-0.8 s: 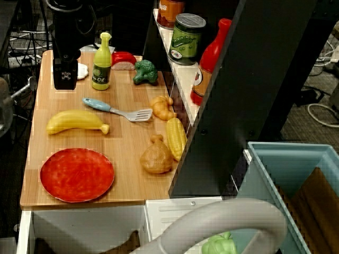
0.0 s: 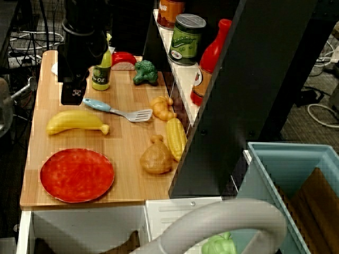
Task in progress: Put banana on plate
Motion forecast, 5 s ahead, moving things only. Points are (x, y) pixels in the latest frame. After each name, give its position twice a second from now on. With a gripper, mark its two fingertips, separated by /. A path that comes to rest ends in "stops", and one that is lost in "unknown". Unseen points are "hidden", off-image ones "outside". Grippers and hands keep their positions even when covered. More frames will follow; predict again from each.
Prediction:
yellow banana: (77, 121) (77, 121) (77, 121) (77, 121) (77, 121) (77, 122) (76, 122) (70, 120) (55, 105) (31, 129) (46, 141)
black robot gripper: (71, 104)/(65, 80) (59, 104)/(53, 82) (50, 105)/(44, 85) (56, 108)/(48, 89) (66, 112)/(55, 94) (72, 120)/(60, 102) (77, 127)/(65, 110) (72, 128)/(62, 111) (58, 112)/(49, 95) (33, 137)/(28, 117) (48, 149)/(41, 128)

